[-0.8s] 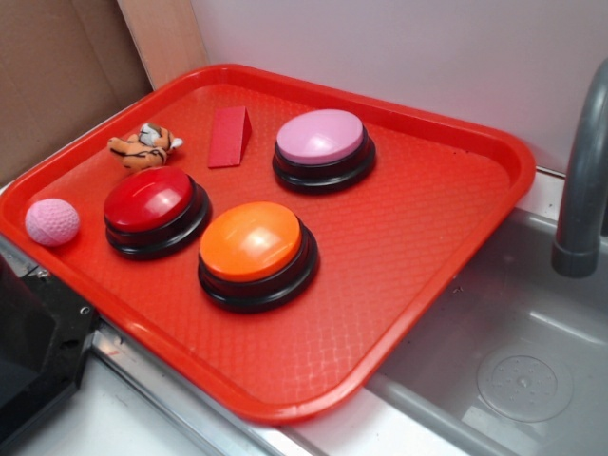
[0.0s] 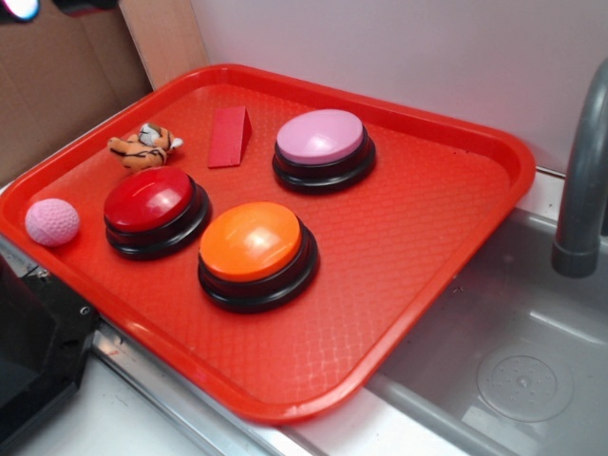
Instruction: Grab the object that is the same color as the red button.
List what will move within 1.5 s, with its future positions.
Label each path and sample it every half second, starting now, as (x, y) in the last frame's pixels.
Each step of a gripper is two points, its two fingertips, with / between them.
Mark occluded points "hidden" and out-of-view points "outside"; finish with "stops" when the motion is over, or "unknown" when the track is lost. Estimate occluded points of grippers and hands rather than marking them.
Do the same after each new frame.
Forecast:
robot's right gripper: outside (126, 52)/(200, 34) (181, 92)/(247, 75) (205, 130)/(265, 114)

